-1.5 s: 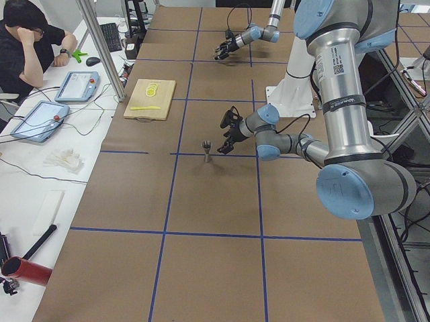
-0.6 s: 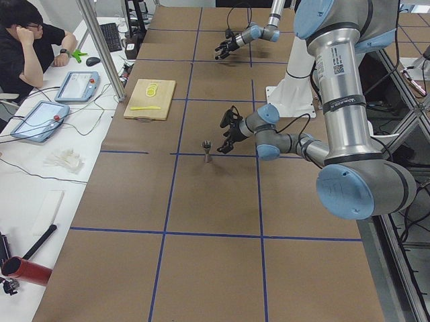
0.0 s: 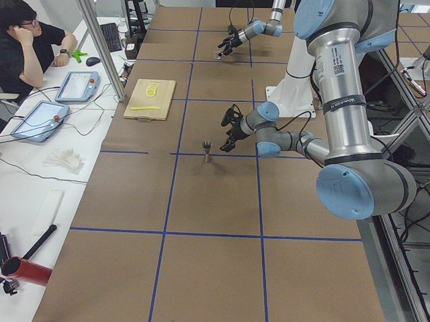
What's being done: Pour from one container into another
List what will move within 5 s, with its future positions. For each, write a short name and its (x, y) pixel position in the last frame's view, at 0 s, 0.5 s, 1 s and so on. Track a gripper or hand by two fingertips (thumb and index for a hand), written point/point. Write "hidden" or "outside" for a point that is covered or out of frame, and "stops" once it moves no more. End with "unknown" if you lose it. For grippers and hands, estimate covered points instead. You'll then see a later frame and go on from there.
hand on the left: (15, 29)/(11, 27) (17, 30)/(13, 28) (19, 30)/(16, 29) (21, 31)/(18, 29) (21, 30)/(18, 29) (21, 30)/(18, 28) (21, 30)/(19, 27) (21, 29)/(19, 27) (22, 29)/(20, 27) (23, 30)/(22, 27) (23, 31)/(26, 28)
robot's left gripper: (222, 149)/(228, 135) (227, 141)/(233, 128) (226, 140)/(233, 127) (226, 139)/(233, 126) (216, 135)/(224, 123) (205, 128)/(214, 118) (193, 126)/(204, 116) (170, 132)/(183, 122) (147, 149)/(162, 137) (132, 184)/(148, 168) (151, 219)/(165, 199)
robot's right gripper: (219, 57)/(218, 49) (226, 57)/(224, 50) (234, 56)/(231, 50) (242, 50)/(238, 44) (245, 46)/(241, 40) (243, 39)/(241, 33) (237, 31)/(234, 25) (224, 23)/(220, 16) (212, 14)/(208, 8) (210, 7)/(207, 2) (212, 9)/(211, 4)

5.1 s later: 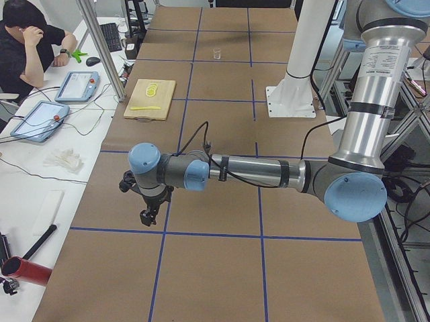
robot's left gripper: (155, 223)/(168, 203) (168, 235)/(179, 213) (174, 239)/(183, 217) (173, 238)/(183, 216) (173, 238)/(183, 215) (174, 237)/(182, 214) (173, 236)/(181, 214) (173, 236)/(181, 213) (173, 236)/(180, 213) stops

